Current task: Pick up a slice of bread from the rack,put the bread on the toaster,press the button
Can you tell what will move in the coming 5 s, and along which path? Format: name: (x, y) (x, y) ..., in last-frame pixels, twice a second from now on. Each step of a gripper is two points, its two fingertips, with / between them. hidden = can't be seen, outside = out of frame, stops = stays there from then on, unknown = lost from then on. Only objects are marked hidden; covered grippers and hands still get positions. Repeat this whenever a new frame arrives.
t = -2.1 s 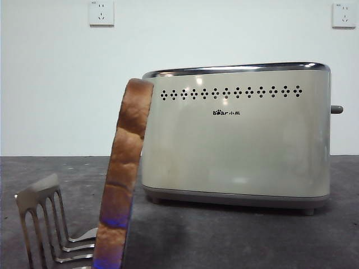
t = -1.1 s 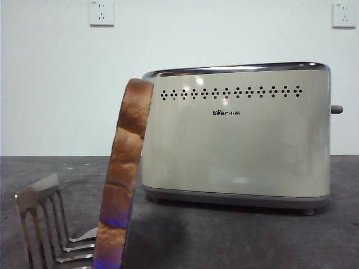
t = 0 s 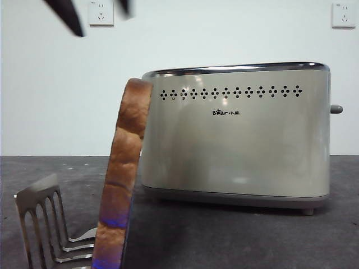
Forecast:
slice of bread: (121, 177) (121, 177) (121, 177) (121, 177) (109, 176) (100, 173) (91, 166) (94, 121) (105, 55) (165, 3) hidden
left gripper: (80, 36)/(128, 16) (119, 37)/(194, 0) (101, 75)/(195, 44) (67, 112)/(172, 97) (62, 120)/(137, 115) (87, 117)/(119, 117) (94, 109)/(110, 110) outside outside outside outside

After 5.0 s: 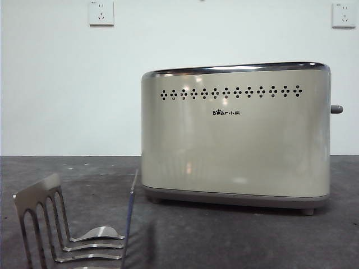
slice of bread: hidden (211, 9) (216, 19) (211, 32) (216, 47) (222, 57) (227, 69) (229, 67) stops
left gripper: outside outside outside outside (209, 19)/(211, 20) (221, 34)/(223, 35) (230, 48)/(231, 49) (236, 49)/(238, 51) (238, 32)/(240, 37) (232, 7)/(236, 5) (216, 4)/(222, 0)

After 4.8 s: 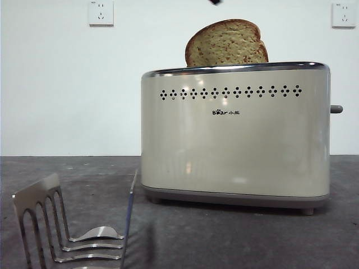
slice of bread: (229, 67) (229, 67) (230, 68) (234, 91) (235, 106) (235, 109) (235, 109) (235, 108) (235, 87) (235, 77) (235, 77)
gray toaster lever: (337, 109) (337, 109) (337, 110) (336, 129) (336, 146) (335, 151) (335, 152) (335, 150) (336, 126) (336, 114) (336, 114)
right gripper: outside outside (341, 91)/(343, 94) (332, 118)/(335, 120) (327, 136)/(329, 140) (326, 140)/(329, 144) (327, 142)/(329, 145) (332, 142)/(335, 145) (339, 81)/(341, 84) outside outside

